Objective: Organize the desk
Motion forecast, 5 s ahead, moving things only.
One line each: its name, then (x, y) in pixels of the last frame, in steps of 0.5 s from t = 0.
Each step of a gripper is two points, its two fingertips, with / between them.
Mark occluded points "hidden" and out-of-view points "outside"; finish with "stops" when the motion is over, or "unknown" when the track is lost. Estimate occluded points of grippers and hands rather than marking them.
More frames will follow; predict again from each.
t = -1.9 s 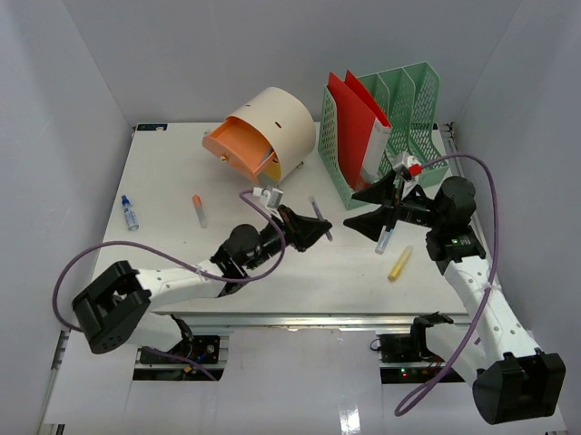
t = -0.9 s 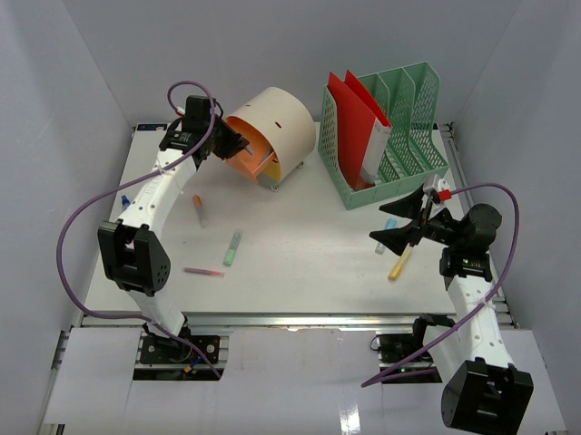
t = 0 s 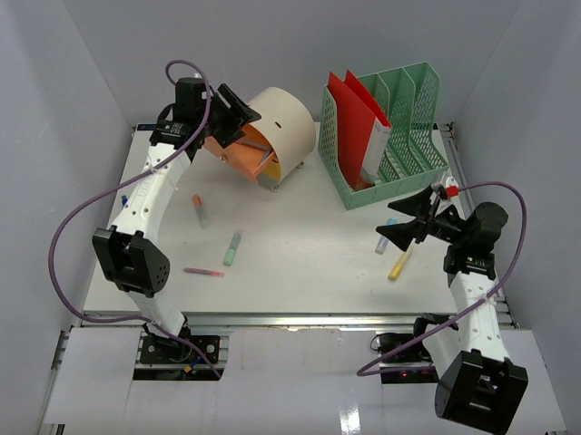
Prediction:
pink pen: (203, 272) (203, 272) (203, 272) (203, 272) (203, 271) (204, 269) (204, 268) (204, 268) (203, 270) (208, 243) (243, 173)
robot's left gripper: (243, 132)/(259, 115) (213, 179)/(235, 177) (213, 238)/(233, 226) (207, 275)/(219, 252) (202, 278)/(213, 258) (198, 273)/(204, 261) (197, 271)/(202, 263) (198, 271)/(202, 264) (199, 270)/(201, 266) (197, 249)/(199, 247) (244, 180)/(245, 178)
robot's right gripper: (377, 226)/(388, 204) (406, 212)/(431, 201) (375, 242)/(388, 226) (372, 244)/(386, 226) (374, 243)/(390, 223) (375, 243)/(392, 223) (376, 242)/(392, 223) stops

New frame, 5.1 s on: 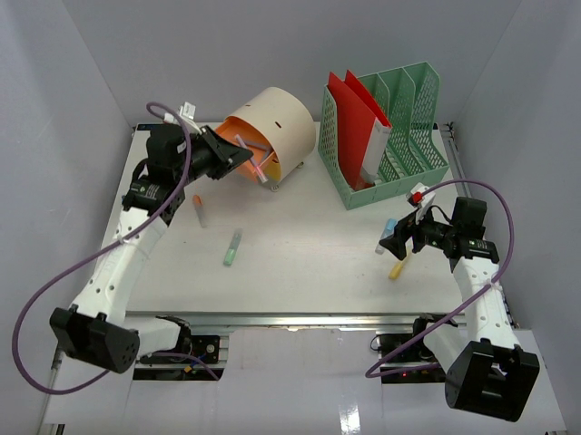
purple pen: (252, 144) (252, 144) (252, 144) (249, 150) (244, 159) hidden hidden hidden hidden hidden hidden
pink pen: (251, 158) (248, 142) (241, 144) (245, 152) (243, 160) hidden hidden hidden hidden hidden hidden
robot's left gripper: (249, 153)/(250, 152) (248, 132)/(250, 130) (239, 137)/(247, 129) (231, 111)/(244, 100) (205, 197)/(225, 194) (200, 240)/(218, 235) (189, 255)/(208, 247) (191, 258)/(210, 249) (198, 253)/(216, 243) (219, 235)/(235, 225) (245, 189)/(257, 177)
robot's right gripper: (379, 241)/(397, 223) (380, 242)/(397, 224) (380, 242)/(397, 224) (373, 247)/(387, 223) (296, 220)/(300, 188) (217, 203)/(220, 189) (216, 189)/(220, 179) (232, 165)/(241, 152) (244, 159)/(257, 141) (268, 187)/(272, 155) (344, 239)/(349, 214)

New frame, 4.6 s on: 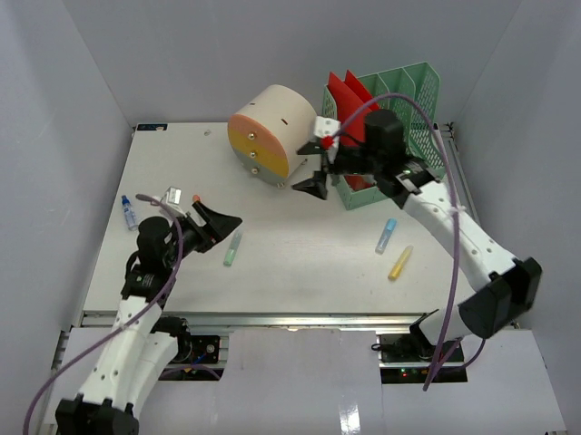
robot's left gripper: (225, 229)/(240, 219) (246, 181)/(257, 171) (252, 157)/(258, 149) (248, 156)/(252, 149) (253, 157)/(255, 152) (252, 159)/(254, 155) (243, 175)/(244, 172) (237, 179)/(239, 175) (227, 180)/(236, 170) (196, 200)/(218, 198) (194, 218)/(218, 217)
robot's right gripper: (290, 187)/(294, 155) (348, 235)/(353, 211) (353, 233)/(358, 208) (353, 232)/(359, 207) (354, 230)/(360, 206) (355, 229)/(361, 206) (355, 230)/(364, 208) (358, 227)/(367, 207) (360, 230)/(371, 211) (385, 228)/(410, 216) (384, 229)/(412, 229)

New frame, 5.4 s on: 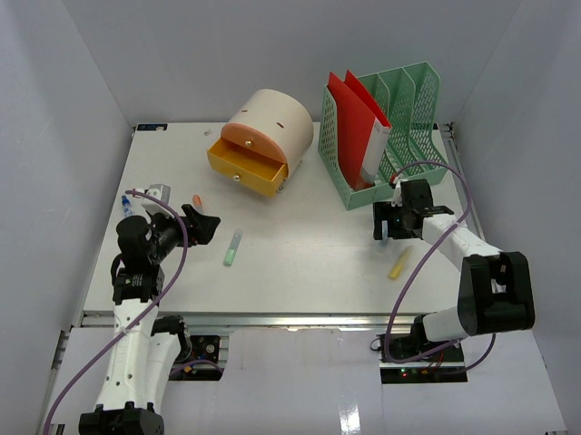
blue highlighter: (386, 236) (386, 236) (387, 232) (351, 223) (284, 193) (247, 157) hidden (255, 171) stops
robot's left gripper: (194, 218)/(218, 217) (194, 218)/(218, 218) (194, 218)/(218, 218) (195, 219)/(219, 218) (194, 218)/(218, 218) (193, 219)/(217, 218) (198, 233)/(221, 226) (189, 219)/(207, 209) (193, 218)/(206, 211) (198, 214)/(203, 212) (204, 228)/(209, 225)
robot's right gripper: (375, 236)/(402, 234) (377, 240)/(396, 239) (385, 238)/(392, 237) (369, 234)/(375, 230) (274, 198)/(275, 190) (251, 163)/(255, 152) (260, 173)/(270, 148) (354, 235)/(361, 218) (363, 231)/(369, 213) (365, 231)/(371, 213) (370, 228)/(377, 211)

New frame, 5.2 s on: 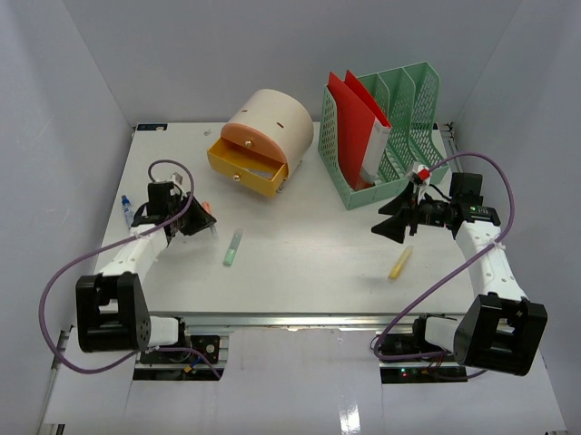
orange highlighter: (210, 218) (229, 182) (245, 157) (253, 165) stops
yellow highlighter: (400, 263) (400, 263) (400, 263) (400, 263) (400, 263) (400, 263) (400, 263) (398, 261) (385, 256) (318, 203) hidden
robot's left gripper: (210, 223)/(215, 220) (237, 177)/(239, 173) (242, 158)/(243, 153) (242, 151)/(246, 136) (213, 169)/(228, 166) (213, 221)/(232, 224) (211, 223)/(231, 226) (211, 223)/(231, 226) (211, 224)/(231, 226) (213, 227)/(235, 228) (216, 236)/(239, 234)
robot's right gripper: (371, 228)/(378, 211) (371, 229)/(379, 213) (373, 228)/(381, 211) (373, 236)/(381, 217) (400, 287)/(394, 258) (409, 277)/(399, 248) (406, 271)/(396, 250) (402, 265)/(398, 255) (389, 260)/(387, 255) (316, 205)/(316, 199) (256, 160)/(258, 155)

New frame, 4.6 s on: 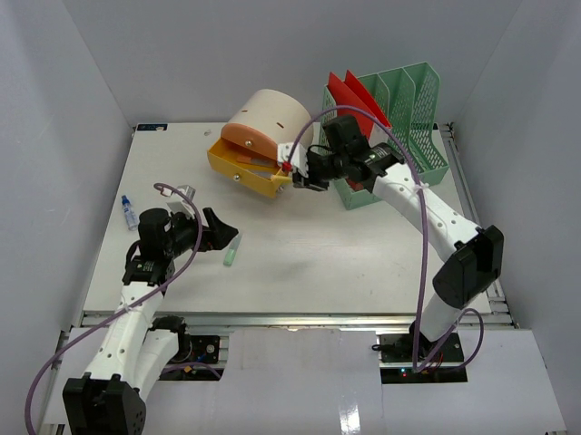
yellow highlighter: (290, 179) hidden hidden (258, 167) (258, 167) (258, 167) (258, 167) (258, 167) (258, 167) hidden hidden
green highlighter: (232, 247) (232, 247) (232, 247) (232, 247) (231, 247) (235, 234) (245, 192) (248, 152) (255, 155) (264, 167) (264, 167)
robot's left gripper: (215, 229)/(236, 230) (216, 238)/(239, 236) (217, 249)/(239, 244) (221, 245)/(240, 242) (223, 247)/(236, 247) (230, 249)/(237, 248) (244, 188)/(248, 184) (247, 152)/(249, 146) (241, 150)/(245, 136) (218, 155)/(223, 145) (234, 201)/(238, 195)
robot's right gripper: (295, 186)/(295, 180) (255, 162)/(258, 158) (256, 172)/(265, 156) (347, 212)/(355, 189) (370, 227)/(377, 206) (374, 227)/(381, 206) (376, 226)/(383, 206) (378, 225)/(385, 205) stops

